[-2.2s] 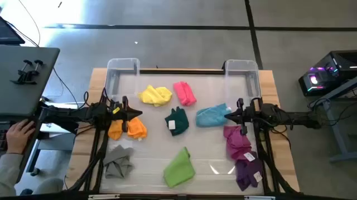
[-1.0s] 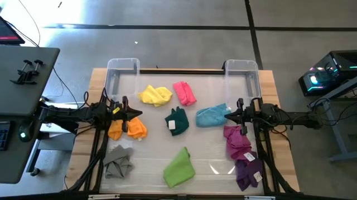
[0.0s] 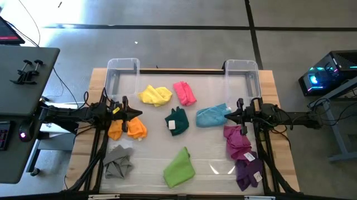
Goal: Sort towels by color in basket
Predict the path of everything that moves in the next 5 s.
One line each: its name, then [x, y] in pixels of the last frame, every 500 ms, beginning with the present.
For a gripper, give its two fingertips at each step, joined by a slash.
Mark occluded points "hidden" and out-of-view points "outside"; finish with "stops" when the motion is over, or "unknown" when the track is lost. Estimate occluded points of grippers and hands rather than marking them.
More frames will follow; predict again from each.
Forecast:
yellow towel: [155, 96] [155, 96] [155, 96] [155, 96] [156, 96] [159, 95] [154, 88] [133, 71] [127, 76] [128, 81] [128, 84]
robot's left gripper: [143, 113]/[143, 113] [142, 110]/[142, 110] [155, 104]/[155, 104] [165, 98]/[168, 102] [162, 97]/[166, 103] [163, 101]/[163, 102] [158, 78]/[158, 78] [128, 63]/[128, 63] [123, 70]/[123, 70] [121, 72]/[126, 73] [136, 68]/[141, 71]

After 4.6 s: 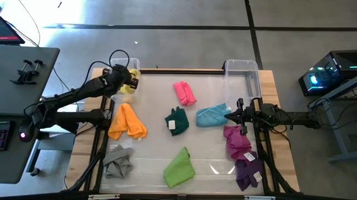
dark green towel: [177, 121] [177, 121] [177, 121] [177, 121] [177, 121] [177, 121] [179, 123] [183, 124] [185, 120] [188, 116] [188, 113]
robot's left gripper: [123, 72]/[128, 74] [144, 69]/[148, 73] [171, 103]/[171, 109] [185, 119]/[184, 125] [182, 117]/[182, 126] [177, 114]/[177, 124] [177, 120]/[177, 123] [181, 123]/[181, 123] [183, 121]/[183, 122] [185, 114]/[185, 114] [186, 111]/[186, 111]
robot's right gripper: [224, 116]/[224, 116] [224, 116]/[224, 116] [224, 116]/[224, 116] [224, 116]/[224, 116] [224, 116]/[224, 116] [224, 116]/[224, 116] [224, 116]/[224, 116] [224, 116]/[224, 116] [227, 113]/[227, 113] [225, 111]/[224, 108] [205, 119]/[205, 110]

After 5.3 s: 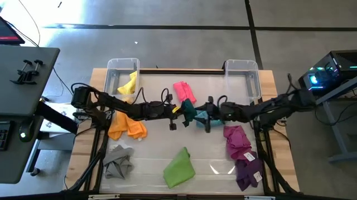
dark green towel: [189, 112] [192, 105] [220, 87] [241, 77] [240, 82] [239, 88] stops
pink towel: [185, 93] [185, 93] [185, 93] [185, 93] [185, 93] [185, 93] [185, 93] [183, 94] [176, 106] [169, 120] [165, 114]
robot's left gripper: [186, 111]/[186, 111] [186, 108]/[186, 111] [185, 105]/[186, 111] [184, 105]/[185, 112] [184, 107]/[185, 113] [175, 104]/[177, 110] [163, 99]/[166, 105] [164, 98]/[167, 105] [164, 102]/[166, 108] [171, 117]/[171, 124] [171, 118]/[171, 122]
robot's right gripper: [191, 117]/[193, 109] [194, 107]/[194, 106] [231, 83]/[231, 83] [244, 79]/[247, 78] [240, 77]/[246, 74] [199, 110]/[200, 104] [184, 111]/[185, 104] [184, 104]/[186, 100] [179, 117]/[179, 116] [175, 121]/[175, 121] [174, 122]/[174, 121]

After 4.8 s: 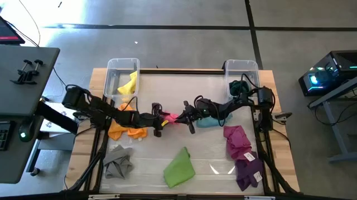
pink towel: [169, 119] [160, 107] [147, 88] [127, 69] [125, 78] [124, 81] stops
robot's left gripper: [170, 114]/[170, 121] [169, 119]/[169, 120] [144, 89]/[145, 90] [122, 71]/[124, 72] [112, 65]/[121, 68] [117, 67]/[126, 70] [146, 79]/[151, 86] [166, 104]/[169, 112] [144, 129]/[148, 137] [114, 151]/[120, 156] [114, 158]/[116, 161]
robot's right gripper: [174, 122]/[174, 122] [175, 119]/[174, 115] [176, 122]/[176, 117] [176, 124]/[176, 119] [176, 123]/[176, 119] [176, 124]/[176, 119] [178, 121]/[178, 116] [180, 118]/[180, 113] [181, 121]/[181, 117] [181, 125]/[181, 121] [182, 128]/[181, 124]

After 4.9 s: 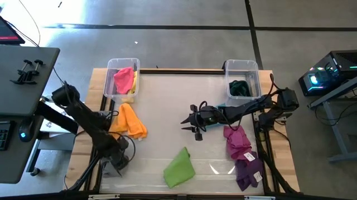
gray towel: [114, 163] [137, 152] [166, 133] [172, 123] [176, 126] [198, 102] [225, 78] [240, 77] [242, 82] stops
robot's left gripper: [113, 157]/[117, 161] [140, 144]/[141, 145] [165, 130]/[165, 130] [172, 119]/[172, 119] [181, 125]/[181, 125] [169, 115]/[171, 119] [166, 115]/[168, 119] [167, 115]/[168, 119] [167, 116]/[168, 119] [168, 116]/[169, 119] [169, 111]/[170, 115]
robot's right gripper: [182, 128]/[181, 124] [181, 129]/[181, 124] [180, 134]/[180, 129] [179, 127]/[179, 118] [177, 127]/[177, 121] [192, 110]/[192, 109] [247, 69]/[247, 69] [243, 76]/[243, 76] [239, 82]/[242, 80] [240, 77]/[246, 73] [218, 95]/[221, 90]

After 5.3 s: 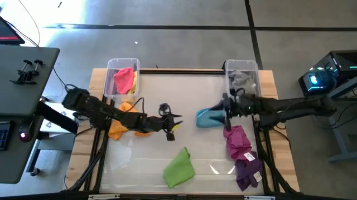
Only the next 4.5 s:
light blue towel: [213, 116] [213, 116] [212, 116] [199, 108] [162, 83] [128, 66] [122, 76] [123, 85] stops
robot's left gripper: [182, 116]/[183, 120] [199, 118]/[200, 123] [199, 121]/[200, 127] [195, 114]/[195, 114] [159, 79]/[159, 80] [118, 60]/[118, 60] [121, 79]/[123, 81] [120, 76]/[125, 79] [131, 91]/[135, 95] [138, 118]/[141, 122]
robot's right gripper: [209, 118]/[208, 110] [204, 127]/[205, 119] stops

